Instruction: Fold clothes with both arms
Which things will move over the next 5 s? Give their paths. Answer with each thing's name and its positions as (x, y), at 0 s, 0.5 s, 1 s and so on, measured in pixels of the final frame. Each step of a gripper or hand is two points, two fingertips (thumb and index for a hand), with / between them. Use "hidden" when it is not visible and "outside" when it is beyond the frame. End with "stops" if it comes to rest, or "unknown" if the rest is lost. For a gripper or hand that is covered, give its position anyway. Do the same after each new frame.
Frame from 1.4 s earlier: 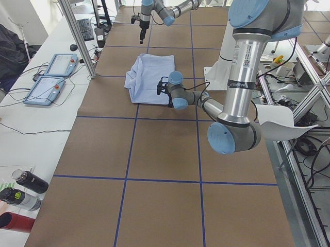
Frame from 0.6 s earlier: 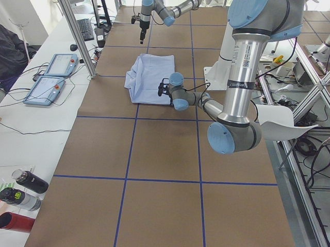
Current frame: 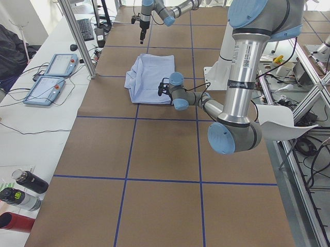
light blue shirt: (151, 79) (146, 82) (142, 86) (138, 89) stops
robot's left gripper: (173, 103)/(173, 103) (162, 111)/(162, 110) (129, 114)/(129, 114) (106, 106)/(106, 106) (105, 103)/(107, 98) (111, 107)/(116, 96) stops
robot's right gripper: (142, 44)/(143, 39) (142, 45)/(144, 39) (142, 45)/(144, 40) (143, 45)/(144, 40) (145, 50)/(148, 45) (156, 63)/(162, 59) (164, 71)/(168, 67) (163, 72)/(166, 69) (161, 73)/(164, 69) (161, 73)/(164, 71) (162, 73)/(162, 73)

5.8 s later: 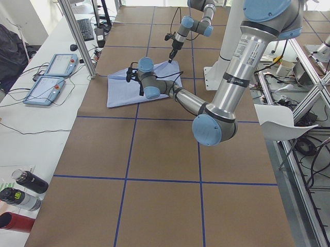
light blue shirt: (143, 85) (145, 84) (146, 84) (146, 83) (146, 83) (146, 83) (146, 83) (154, 80) (161, 77) (163, 76) (158, 78)
green-handled reacher stick: (25, 45) (25, 45) (25, 45) (26, 46) (27, 46) (27, 45) (27, 43) (24, 39) (21, 36) (21, 36) (24, 39)
hand on the left: outside outside outside outside (23, 69)/(23, 71) (23, 69)/(24, 71) (22, 69)/(24, 70) (21, 65)/(24, 67) (21, 62)/(23, 64) (21, 61)/(24, 63) (23, 62)/(26, 64)
hand on the right: outside outside outside outside (30, 57)/(32, 59) (33, 53)/(35, 55) (35, 50)/(38, 52) (33, 52)/(36, 54) (30, 54)/(34, 56) (27, 55)/(30, 58) (23, 54)/(26, 59)
robot's left gripper: (135, 96)/(139, 84) (169, 93)/(169, 81) (182, 95)/(181, 84) (185, 94)/(184, 86) (184, 94)/(183, 87) (184, 92)/(183, 88) (184, 90)/(184, 90) (186, 81)/(186, 81) (195, 66)/(195, 66) (184, 65)/(184, 65) (160, 71)/(160, 70)
robot's right gripper: (168, 64)/(168, 64) (171, 62)/(171, 62) (171, 62)/(171, 62) (171, 62)/(171, 62) (171, 62)/(171, 62) (171, 62)/(171, 62) (171, 62)/(171, 62) (176, 58)/(176, 58) (188, 46)/(188, 46) (179, 48)/(179, 48) (160, 52)/(160, 52)

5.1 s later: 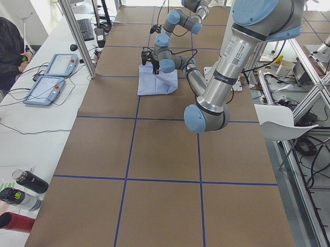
light blue shirt: (157, 78) (154, 78) (151, 78) stops
hand on the left: (24, 63)/(27, 64) outside outside outside outside outside outside outside outside (6, 78)/(6, 81) (14, 70)/(15, 73)
robot's left gripper: (157, 72)/(157, 72) (145, 84)/(145, 84) (139, 91)/(139, 90) (132, 92)/(134, 85) (130, 96)/(134, 86) (130, 96)/(134, 86) (130, 96)/(134, 86) (130, 96)/(134, 85) (131, 96)/(135, 85) (126, 110)/(134, 100) (125, 142)/(134, 129)
robot's right gripper: (157, 53)/(157, 53) (146, 64)/(146, 63) (143, 65)/(143, 65) (139, 62)/(142, 59) (147, 68)/(151, 61) (155, 76)/(157, 68) (144, 75)/(146, 67) (135, 70)/(136, 62) (131, 60)/(132, 53) (140, 36)/(139, 29) (154, 15)/(152, 10)

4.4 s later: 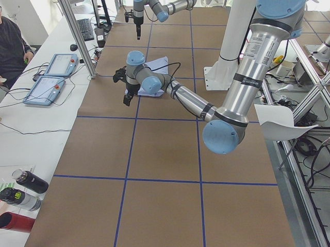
green-handled reacher stick: (24, 46) (25, 44) (26, 41) (27, 39) (22, 34) (16, 28) (10, 23) hidden hidden hidden hidden
hand on the left: (5, 79)/(4, 82) (12, 72)/(13, 74) (20, 64)/(22, 66) (28, 56)/(31, 59) (26, 51)/(29, 54) (22, 47)/(26, 49) (18, 42)/(22, 45) outside outside outside outside
hand on the right: (25, 58)/(26, 62) (25, 55)/(26, 59) (25, 52)/(26, 56) (25, 49)/(27, 53) outside outside outside outside outside outside outside
robot's left gripper: (128, 104)/(136, 94) (123, 135)/(133, 123) (131, 162)/(139, 147) (143, 176)/(149, 159) (146, 177)/(152, 160) (151, 181)/(157, 163) (154, 182)/(159, 165) (155, 179)/(160, 162) stops
robot's right gripper: (138, 42)/(138, 35) (151, 18)/(149, 13) (165, 5)/(163, 0) (174, 4)/outside stops

